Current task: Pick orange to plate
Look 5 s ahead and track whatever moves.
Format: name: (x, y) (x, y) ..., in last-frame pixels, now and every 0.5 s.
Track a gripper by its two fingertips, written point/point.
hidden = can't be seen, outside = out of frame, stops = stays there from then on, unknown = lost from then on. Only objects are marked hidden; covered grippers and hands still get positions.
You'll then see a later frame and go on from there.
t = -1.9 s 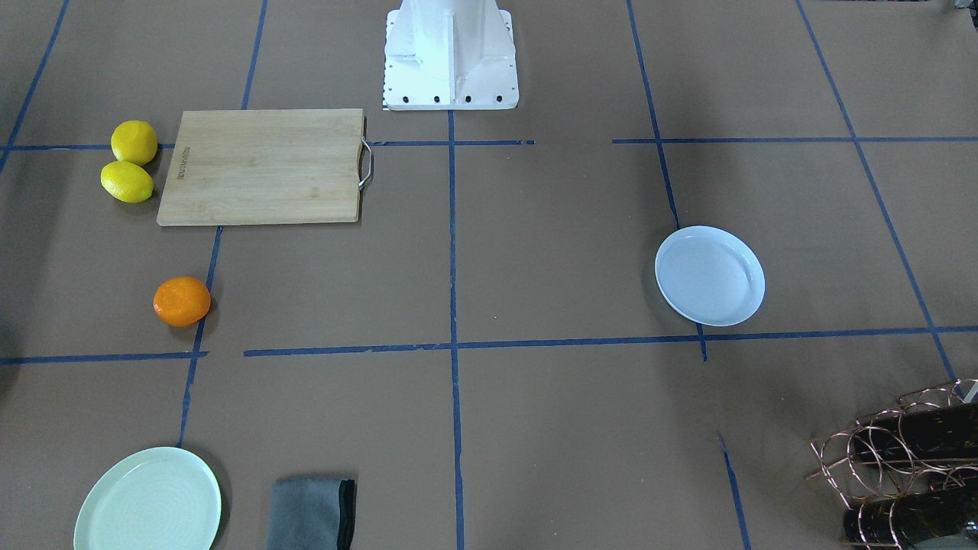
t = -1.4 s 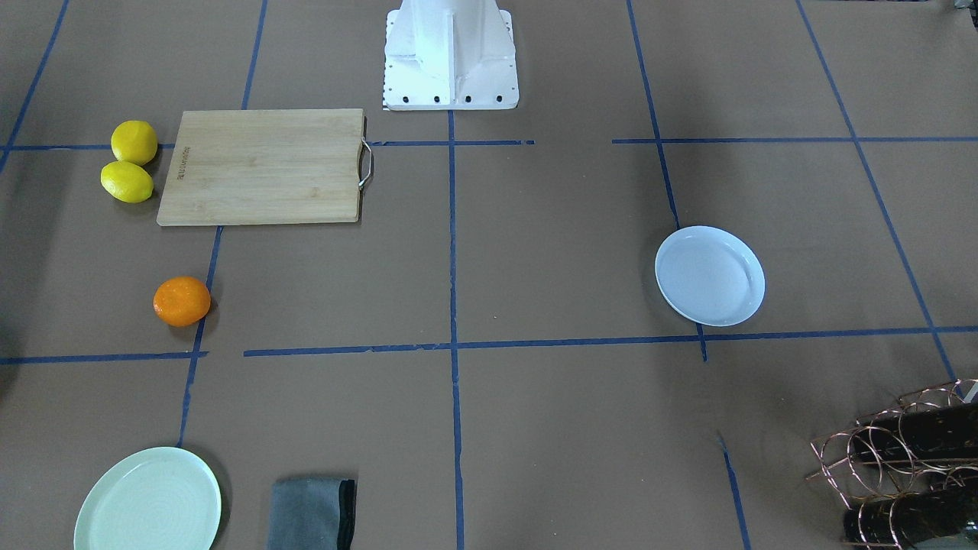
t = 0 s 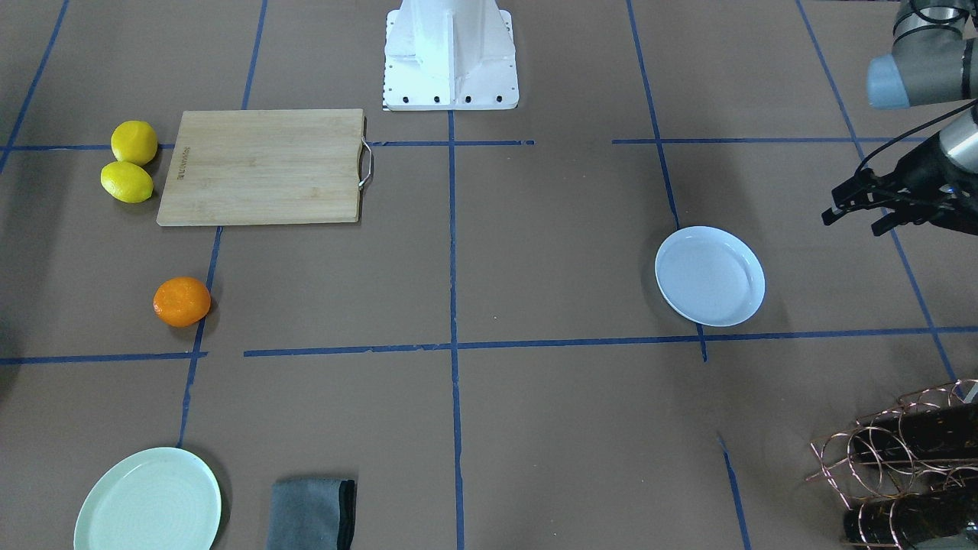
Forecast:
light blue plate: (709, 275) (709, 275) (709, 275) (704, 275) (681, 274) (612, 274) (497, 279) (455, 282) stops
robot's left gripper: (869, 233)/(821, 222) (804, 261)/(758, 257) (776, 277)/(732, 274) (759, 280)/(739, 278) (729, 276)/(728, 276) (591, 263)/(590, 263) (513, 273)/(512, 273) (505, 280)/(503, 280) (501, 278)/(500, 277) (504, 275)/(485, 273) (534, 266)/(488, 260)
robot's right gripper: outside outside outside outside outside outside outside outside outside outside (3, 247)/outside

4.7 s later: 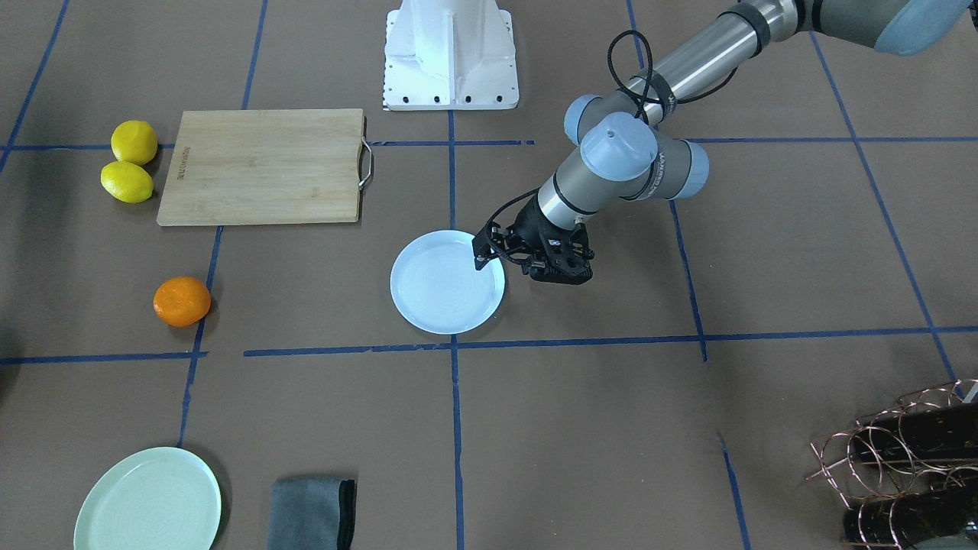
orange: (182, 301) (182, 301) (182, 301) (182, 301) (182, 301) (182, 301) (182, 301) (186, 302) (264, 292) (361, 279) (409, 273)
robot's left gripper: (514, 274)/(477, 270) (545, 260)/(499, 254) (549, 257)/(504, 250) (549, 256)/(503, 249) (549, 256)/(504, 250) (549, 256)/(504, 249) (549, 256)/(504, 249) (549, 256)/(504, 249) (549, 252)/(503, 244) (558, 239)/(513, 229) (565, 237)/(520, 228)
robot's right gripper: outside (60, 259)/outside (153, 275)/(94, 285) (191, 285)/(133, 293) (200, 289)/(143, 297) (204, 297)/(147, 304) (207, 301)/(151, 308) (212, 308)/(163, 314) (265, 295)/(220, 301) (426, 281)/(382, 282) (460, 287)/(417, 286)

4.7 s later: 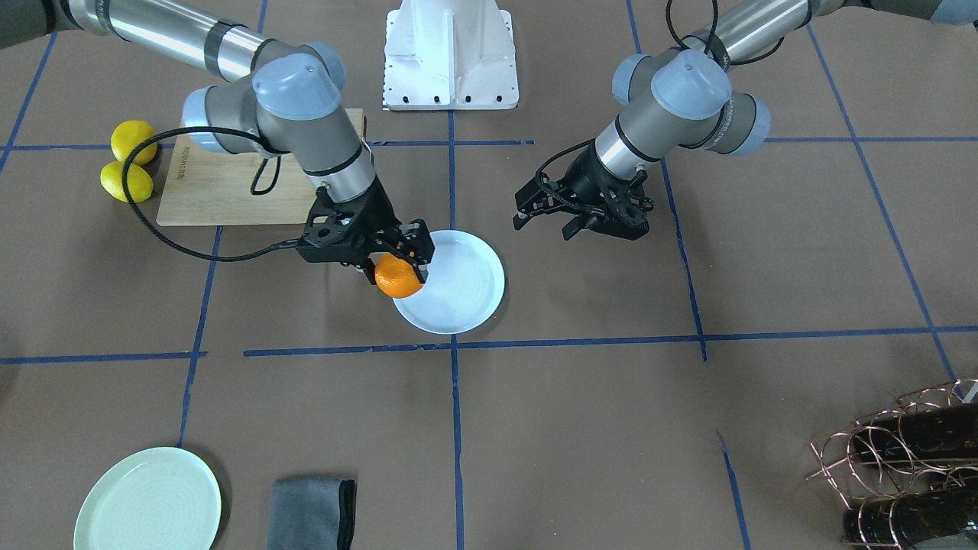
orange: (399, 273) (416, 273) (433, 273) (446, 273) stops
robot's left gripper: (561, 238)/(516, 228) (566, 238)/(521, 228) (566, 238)/(521, 229) (566, 238)/(521, 228) (584, 242)/(539, 232) (698, 256)/(651, 239) (903, 265)/(842, 243) outside outside stops
robot's right gripper: (452, 284)/(408, 284) (461, 288)/(419, 287) (471, 285)/(420, 284) (473, 278)/(420, 279) (407, 259)/(350, 260) (182, 274)/(115, 278) outside outside outside stops

